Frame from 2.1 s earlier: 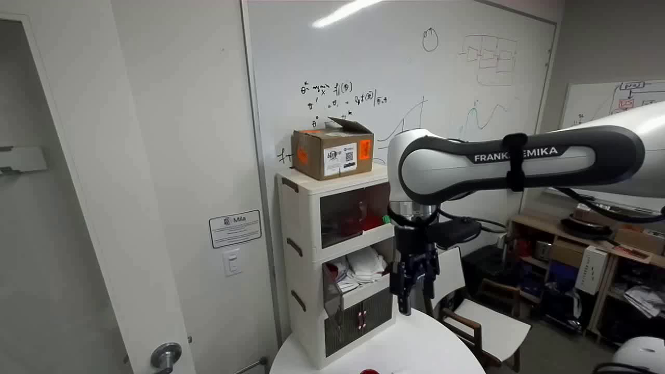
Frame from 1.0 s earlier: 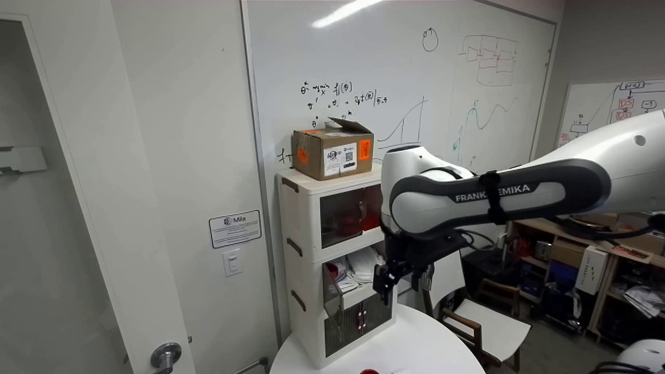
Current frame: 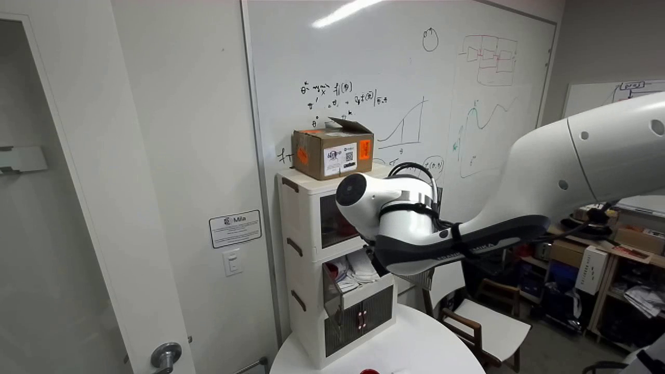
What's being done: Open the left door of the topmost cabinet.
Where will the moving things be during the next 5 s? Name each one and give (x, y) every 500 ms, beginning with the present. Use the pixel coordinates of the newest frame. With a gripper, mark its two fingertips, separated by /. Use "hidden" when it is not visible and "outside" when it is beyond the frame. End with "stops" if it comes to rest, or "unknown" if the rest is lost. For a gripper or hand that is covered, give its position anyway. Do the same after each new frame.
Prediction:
gripper: (409, 239)/(384, 255) (410, 218)/(386, 230) (417, 212)/(394, 219) (417, 215)/(394, 219) (418, 215)/(394, 219) (409, 208)/(386, 212) (402, 208)/(380, 211) (393, 211)/(372, 214) (375, 211)/(354, 215) (379, 208)/(358, 211) (381, 210)/(364, 212)

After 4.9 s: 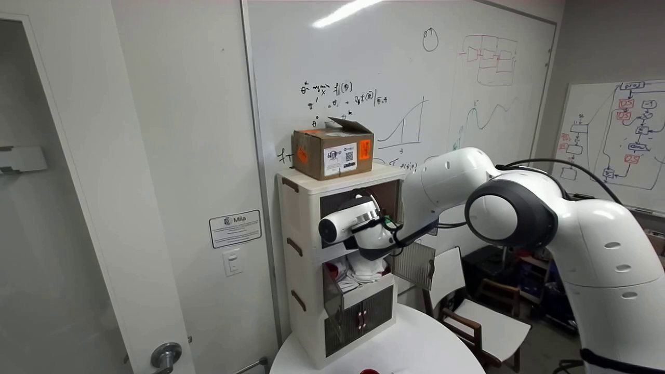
translucent ribbed cabinet door: (342, 216) (343, 216) (343, 216) (344, 217) (345, 219) (346, 224) (346, 228) stops
gripper: (383, 209)/(363, 212) (373, 211)/(364, 212) (366, 214)/(366, 214) (369, 218)/(368, 218) (371, 222)/(370, 222) (374, 228)/(374, 228) (375, 229)/(374, 229) (384, 228)/(375, 225) (388, 237)/(373, 227) (387, 238)/(372, 227) (380, 235)/(366, 225)

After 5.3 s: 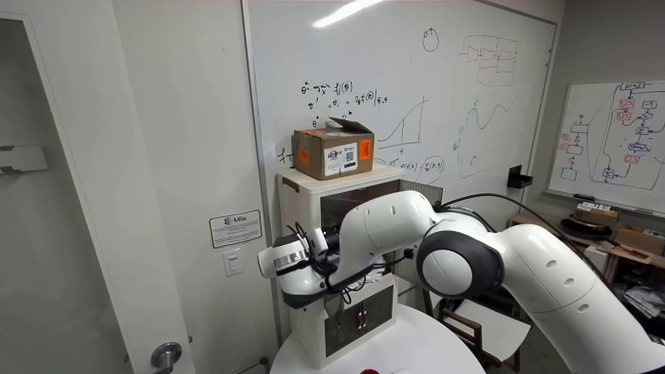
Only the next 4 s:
gripper: (374, 234)/(360, 223) (357, 227)/(339, 218) (348, 201)/(324, 199) (342, 186)/(316, 188) (355, 166)/(328, 168) (400, 155)/(373, 157) (420, 192)/(395, 195) (432, 214)/(407, 218) (438, 247)/(412, 243)

